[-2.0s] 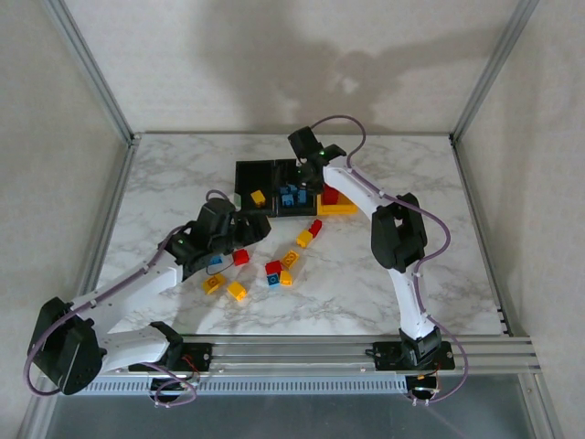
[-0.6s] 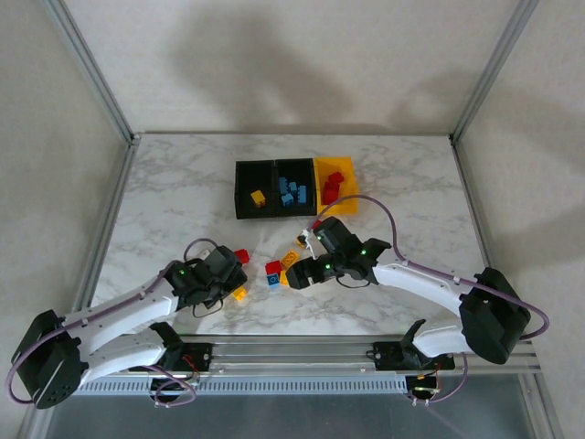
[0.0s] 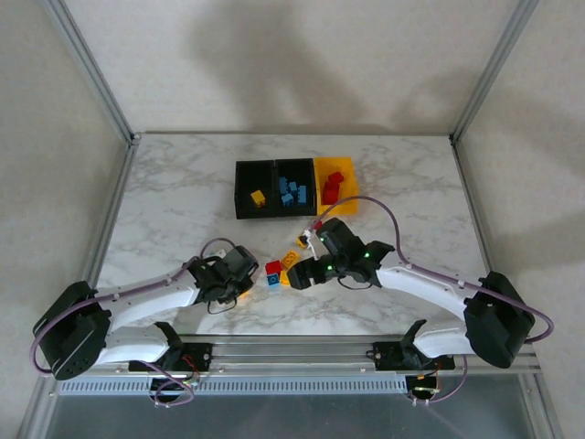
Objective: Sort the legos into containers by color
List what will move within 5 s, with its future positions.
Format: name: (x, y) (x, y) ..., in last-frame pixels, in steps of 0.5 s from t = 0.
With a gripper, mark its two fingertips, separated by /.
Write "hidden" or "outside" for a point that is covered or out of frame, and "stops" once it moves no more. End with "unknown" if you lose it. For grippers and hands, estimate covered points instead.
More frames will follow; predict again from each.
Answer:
yellow square brick: (239, 291) hidden (256, 193) (257, 189) (257, 184) stops
robot's left gripper: (236, 287)/(244, 281) (243, 231)/(251, 226) (252, 188)/(260, 184) (253, 180)/(262, 175) (251, 180)/(265, 174) (229, 208)/(247, 201) (198, 266)/(223, 251) (200, 287)/(225, 270) (200, 290)/(221, 278) (202, 286)/(220, 276) (223, 227)/(240, 218)
robot's right gripper: (290, 279)/(308, 271) (294, 269)/(313, 262) (292, 251)/(314, 246) (300, 249)/(322, 245) (301, 247)/(324, 243) (296, 252)/(317, 243) (276, 269)/(294, 256) (269, 279)/(287, 264) (270, 276)/(288, 261) (272, 274)/(289, 259) (278, 262)/(297, 250)

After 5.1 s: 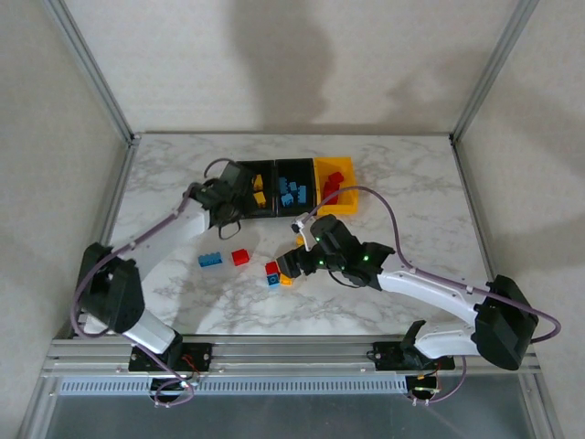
robot's left gripper: (231, 213)/(248, 204) (254, 181)/(270, 172) (255, 181)/(270, 172) (250, 182)/(267, 172) (251, 183)/(269, 172) (277, 210)/(300, 210) (288, 232)/(311, 238) (299, 236)/(307, 239) (295, 231)/(302, 233) (264, 201)/(272, 201) (255, 175)/(262, 174)
robot's right gripper: (280, 260)/(299, 248) (292, 246)/(314, 237) (297, 244)/(320, 236) (299, 243)/(321, 235) (300, 243)/(323, 235) (322, 240)/(345, 241) (343, 247)/(365, 255) (346, 247)/(368, 257) (339, 245)/(359, 252) (305, 237)/(325, 239) (304, 232)/(325, 235)

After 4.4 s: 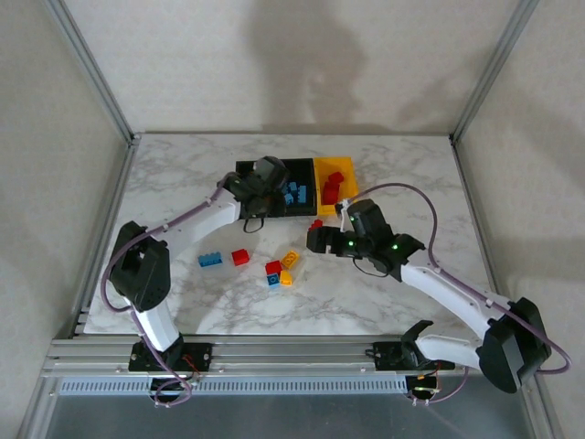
yellow long brick: (290, 259) (290, 259) (290, 259) (290, 259) (290, 259) (290, 259) (289, 260) (284, 247) (271, 216) (264, 194) (265, 190)
robot's left gripper: (271, 207)/(279, 207) (255, 177)/(262, 175) (258, 173)/(265, 172) (256, 177)/(268, 174) (253, 179)/(269, 176) (278, 227)/(297, 232) (281, 246)/(300, 254) (287, 254)/(296, 258) (280, 217)/(289, 218) (261, 178)/(270, 177) (257, 184)/(269, 181)
robot's right gripper: (308, 240)/(328, 242) (304, 233)/(325, 235) (306, 231)/(327, 234) (306, 231)/(327, 234) (310, 234)/(332, 236) (323, 248)/(344, 252) (331, 258)/(352, 263) (333, 257)/(354, 263) (327, 251)/(347, 257) (316, 244)/(336, 249) (318, 243)/(338, 247)

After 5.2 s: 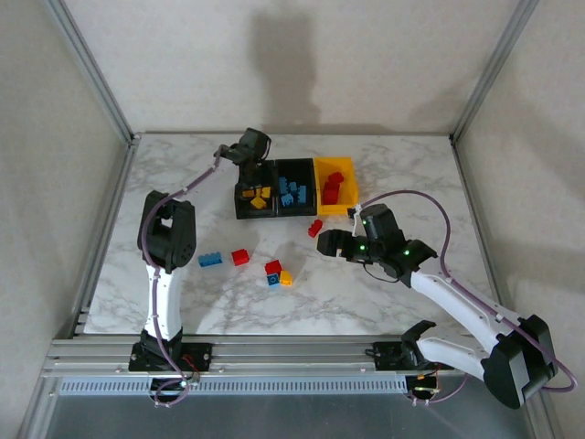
red narrow brick: (315, 228) (315, 228) (315, 228) (316, 229) (320, 219) (326, 202) (331, 185) (333, 174) hidden hidden (333, 173)
robot's left gripper: (256, 184)/(270, 181) (253, 190)/(269, 186) (235, 232)/(252, 227) (230, 242)/(246, 236) (234, 244)/(250, 237) (251, 241)/(267, 235) (252, 239)/(268, 233) (252, 239)/(268, 233) (248, 240)/(264, 233) (231, 260)/(248, 249) (219, 277)/(234, 264)
robot's right gripper: (318, 243)/(339, 248) (322, 239)/(344, 244) (310, 228)/(332, 233) (308, 226)/(324, 231) (321, 236)/(327, 237) (329, 196)/(335, 198) (334, 180)/(340, 182) (330, 170)/(341, 173) (329, 171)/(346, 175) (296, 220)/(316, 218) (265, 264)/(287, 257)

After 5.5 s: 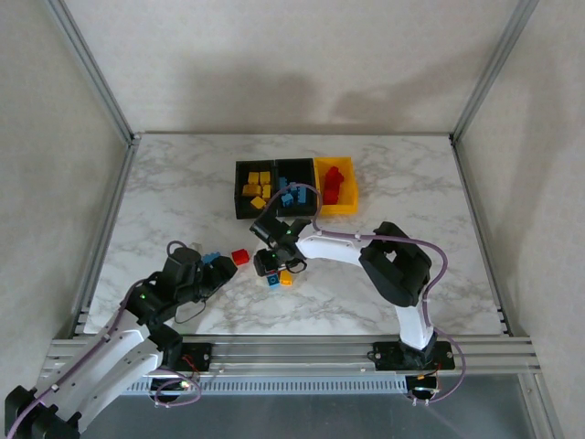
red square brick: (271, 268) (272, 257) hidden hidden (328, 177) stops
robot's left gripper: (219, 280)/(233, 266) (222, 278)/(236, 265) (238, 262)/(253, 249) (250, 256)/(265, 244) (248, 255)/(264, 244) (235, 261)/(252, 250) (224, 274)/(241, 262) (222, 283)/(238, 270) (221, 284)/(238, 272) (223, 283)/(239, 271) (224, 263)/(239, 250)
robot's right gripper: (263, 269)/(278, 264) (266, 254)/(279, 251) (315, 196)/(329, 198) (331, 177)/(344, 180) (327, 174)/(345, 177) (312, 197)/(333, 197) (285, 262)/(307, 256) (277, 281)/(298, 275) (282, 279)/(298, 275) (285, 268)/(296, 266) (259, 206)/(270, 205)

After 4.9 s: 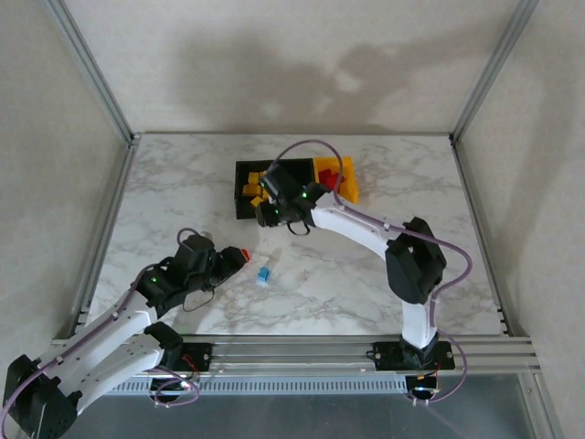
red square brick: (240, 257) (240, 257) (240, 257) (240, 257) (240, 257) (240, 257) hidden hidden hidden (344, 198) (344, 198)
robot's left gripper: (225, 270)/(241, 257) (214, 235)/(230, 221) (214, 234)/(230, 221) (212, 248)/(228, 236) (228, 257)/(248, 248) (234, 257)/(250, 252) (243, 248)/(255, 244) (285, 213)/(297, 211) (326, 186)/(337, 184) (330, 192)/(347, 189) (325, 198)/(343, 196)
robot's right gripper: (264, 217)/(275, 215) (249, 188)/(260, 186) (243, 191)/(258, 189) (266, 197)/(284, 194) (301, 258)/(319, 254) (302, 260)/(320, 256) (310, 258)/(329, 257) (346, 236)/(364, 242) (356, 232)/(375, 240) stops

